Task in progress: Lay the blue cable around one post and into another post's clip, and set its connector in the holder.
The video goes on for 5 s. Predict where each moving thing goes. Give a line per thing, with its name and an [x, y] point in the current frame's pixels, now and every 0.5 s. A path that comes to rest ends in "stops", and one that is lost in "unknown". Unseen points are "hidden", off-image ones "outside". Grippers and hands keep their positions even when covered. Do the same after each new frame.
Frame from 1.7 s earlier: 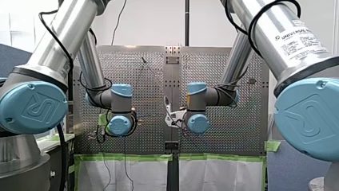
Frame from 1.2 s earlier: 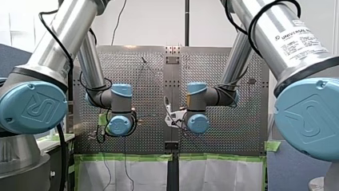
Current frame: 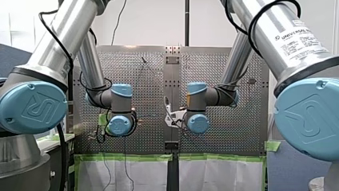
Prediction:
blue cable: [127, 142] [127, 142] [127, 142] [127, 142] [127, 142] [127, 142] [127, 143] [122, 147] [121, 146] [120, 144] [124, 135]
robot's left gripper: [133, 116] [133, 116] [133, 116] [133, 116] [133, 116] [133, 116] [133, 116] [126, 127] [124, 129] [121, 126] [127, 116]
robot's right gripper: [184, 113] [184, 113] [184, 113] [184, 113] [184, 113] [184, 114] [185, 118] [185, 118] [185, 118] [179, 111] [169, 88]

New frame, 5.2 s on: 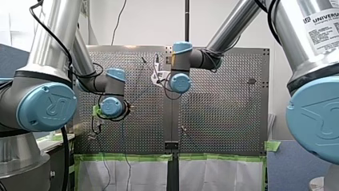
blue cable: [126, 131] [129, 121] [131, 110] [131, 105] [128, 104] [129, 102] [131, 102] [133, 103] [135, 102] [135, 96] [136, 94]
robot's left gripper: [127, 109] [127, 92] [129, 73] [131, 63] [128, 65] [129, 58] [130, 62] [133, 59] [133, 54] [135, 44] [134, 41]
robot's right gripper: [172, 78] [183, 59] [193, 34] [189, 32] [188, 30] [185, 27] [184, 28] [185, 31] [193, 45] [201, 54] [202, 57]

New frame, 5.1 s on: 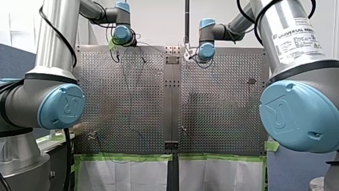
blue cable: [136, 94] [139, 106] [140, 104] [142, 107] [148, 108] [152, 109] [155, 112] [155, 113] [156, 115] stops
robot's left gripper: [134, 42] [136, 62] [137, 73] stops
robot's right gripper: [202, 58] [203, 61] [206, 70] [212, 92] [223, 114] [233, 135] [239, 153] [243, 156] [245, 162] [245, 171] [248, 184]

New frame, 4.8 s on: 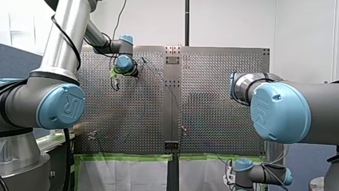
robot's right gripper: [246, 178] outside outside [242, 186] [231, 172] [228, 160] [223, 143] [223, 126] [220, 123] [220, 129] [220, 129]

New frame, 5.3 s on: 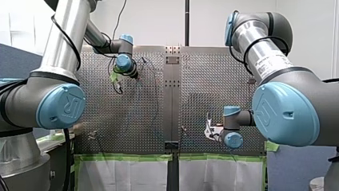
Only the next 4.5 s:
robot's left gripper: [136, 75] [137, 75] [134, 75] [127, 64] [123, 42] [130, 37] [132, 44] stops

